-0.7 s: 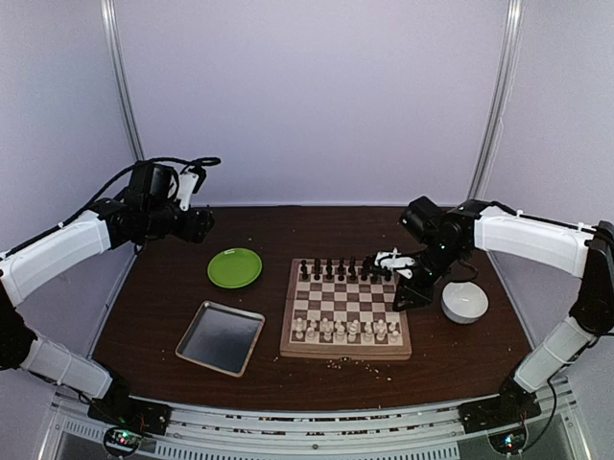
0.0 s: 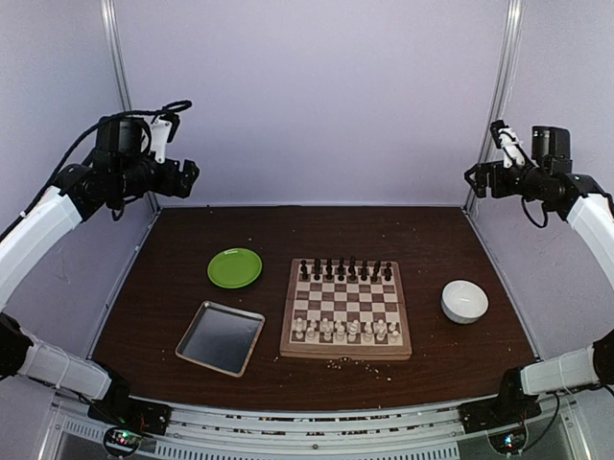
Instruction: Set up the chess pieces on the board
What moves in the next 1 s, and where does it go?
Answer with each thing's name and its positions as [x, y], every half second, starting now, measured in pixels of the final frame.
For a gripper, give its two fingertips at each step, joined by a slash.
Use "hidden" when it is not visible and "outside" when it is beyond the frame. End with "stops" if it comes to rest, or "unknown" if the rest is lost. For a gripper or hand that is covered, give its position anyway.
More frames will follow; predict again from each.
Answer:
robot's left gripper: [160, 163]/[197, 172] [148, 193]/[186, 203] [148, 190]/[187, 199]
robot's right gripper: [465, 175]/[497, 169] [478, 171]/[512, 173] [474, 172]/[507, 174]

